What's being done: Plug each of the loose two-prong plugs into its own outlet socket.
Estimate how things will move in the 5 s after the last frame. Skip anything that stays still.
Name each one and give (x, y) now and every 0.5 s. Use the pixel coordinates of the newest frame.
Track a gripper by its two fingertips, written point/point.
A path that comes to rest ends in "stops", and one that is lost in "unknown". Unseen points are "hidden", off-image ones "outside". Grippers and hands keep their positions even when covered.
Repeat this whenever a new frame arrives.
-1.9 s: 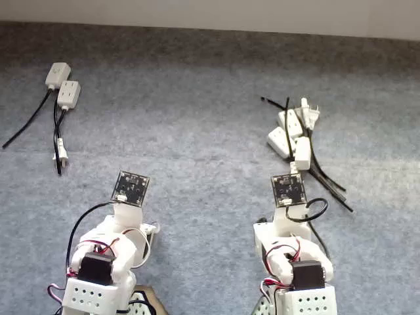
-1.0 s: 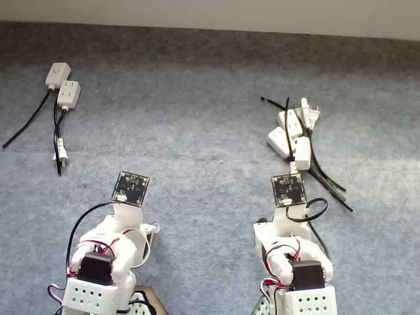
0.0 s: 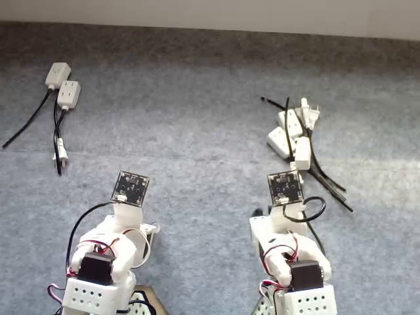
white outlet socket with cord: (303, 152) (303, 152) (303, 152) (303, 152) (303, 152) (303, 152) (301, 152) (296, 151) (264, 154) (227, 172) (219, 187)
white outlet socket with cord: (290, 124) (290, 124) (290, 124) (290, 124) (290, 124) (290, 124) (288, 124) (282, 123) hidden hidden hidden
white two-prong plug with cord: (306, 114) (306, 114) (306, 114) (306, 114) (306, 114) hidden hidden hidden hidden (291, 117) (291, 117)
right gripper: (259, 209)/(270, 207) (310, 182)/(323, 185) (315, 163)/(331, 167) (309, 146)/(328, 149) (304, 144)/(327, 146) (294, 152)/(316, 152) (293, 152)/(311, 152) (288, 150)/(306, 150) (256, 153)/(273, 150) (218, 170)/(235, 165) (221, 171)/(241, 166)

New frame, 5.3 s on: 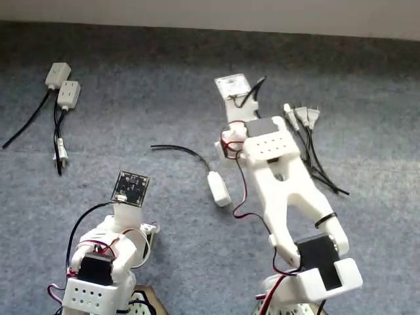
white outlet socket with cord: (218, 187) (214, 190) (212, 192) stops
right gripper: (232, 158)/(255, 154) (215, 179)/(235, 172) (211, 185)/(230, 177) (245, 167)/(265, 162) (270, 163)/(291, 158) (277, 173)/(296, 166) (280, 180)/(299, 170) (278, 180)/(297, 170) (280, 175)/(297, 165) (276, 184)/(293, 175) (278, 186)/(291, 178)

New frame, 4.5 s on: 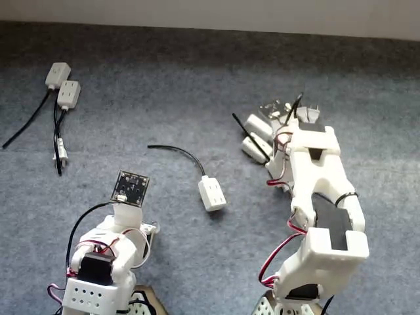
white two-prong plug with cord: (283, 181) hidden hidden hidden hidden hidden hidden (238, 129) hidden hidden hidden
left gripper: (131, 219)/(139, 221) (131, 219)/(139, 221) (131, 219)/(139, 221) (131, 219)/(139, 221) (131, 219)/(139, 221) (131, 219)/(139, 221) (153, 212)/(167, 219) (191, 185)/(211, 196) (211, 170)/(231, 182) (218, 168)/(238, 183) (226, 166)/(244, 183)
right gripper: (276, 184)/(293, 175) (278, 186)/(291, 178) (277, 178)/(288, 171) (272, 155)/(282, 149) (260, 143)/(270, 136) (237, 145)/(247, 138) (233, 134)/(245, 129) (233, 129)/(246, 125) (226, 135)/(239, 130) (218, 144)/(230, 138) (209, 152)/(220, 147)

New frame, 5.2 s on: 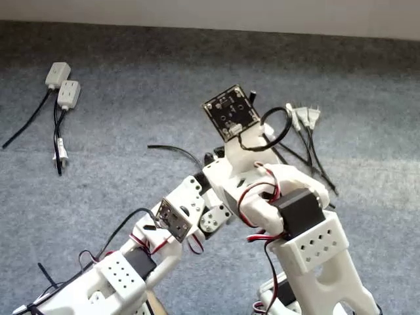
white two-prong plug with cord: hidden hidden (219, 186) (220, 181) (221, 177) (221, 177) hidden hidden hidden hidden hidden
left gripper: (227, 165)/(245, 183) (230, 165)/(248, 184) (227, 166)/(245, 182) (183, 163)/(203, 173) (146, 162)/(167, 165) (140, 162)/(161, 165) (140, 162)/(161, 165) (145, 163)/(165, 166) (173, 171)/(193, 177) (218, 171)/(237, 183) (230, 170)/(247, 184)
right gripper: (207, 154)/(219, 148) (212, 146)/(223, 140) (220, 129)/(232, 125) (229, 145)/(243, 138) (231, 163)/(246, 152) (214, 180)/(227, 167) (215, 185)/(225, 174) (216, 172)/(224, 163) (219, 144)/(228, 137) (221, 137)/(231, 130) (213, 144)/(223, 137)

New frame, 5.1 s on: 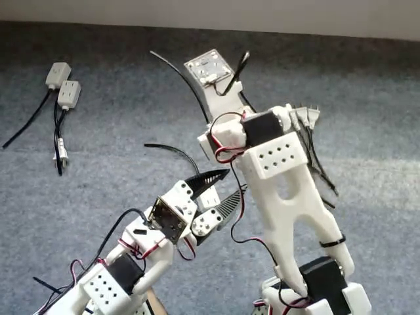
white two-prong plug with cord: hidden hidden (219, 145) (219, 153) (221, 161) hidden hidden hidden hidden hidden hidden
left gripper: (230, 169)/(247, 184) (230, 166)/(248, 182) (230, 166)/(249, 181) (232, 169)/(250, 185) (230, 168)/(246, 184) (226, 169)/(243, 183) (206, 155)/(225, 164) (183, 143)/(203, 149) (166, 141)/(187, 145) (154, 143)/(175, 148) (164, 164)/(184, 177)
right gripper: (211, 146)/(221, 139) (214, 147)/(224, 141) (216, 150)/(226, 144) (214, 157)/(225, 151) (214, 155)/(225, 149) (214, 137)/(226, 132) (231, 121)/(242, 117) (235, 124)/(247, 120) (225, 140)/(237, 134) (218, 154)/(231, 147) (226, 157)/(239, 151)

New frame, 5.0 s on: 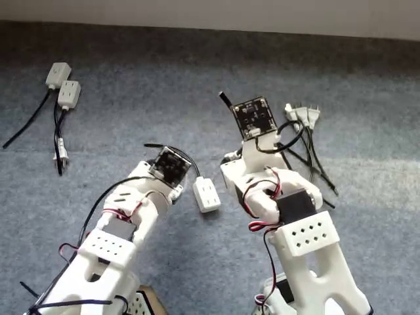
white outlet socket with cord: (206, 194) (210, 194) (213, 191) (213, 191) (213, 191) (213, 191) (212, 191) (214, 190) (217, 188) stops
left gripper: (161, 162)/(182, 175) (200, 187)/(211, 204) (202, 182)/(212, 200) (187, 137)/(199, 156) (199, 161)/(214, 175) (199, 176)/(219, 180) (200, 189)/(221, 185) (203, 193)/(225, 186) (207, 191)/(227, 183) (205, 189)/(223, 182) (201, 161)/(213, 155)
right gripper: (225, 157)/(238, 152) (239, 151)/(252, 147) (249, 149)/(262, 146) (249, 149)/(263, 146) (250, 152)/(263, 148) (250, 152)/(263, 148) (250, 154)/(263, 151) (251, 154)/(265, 151) stops

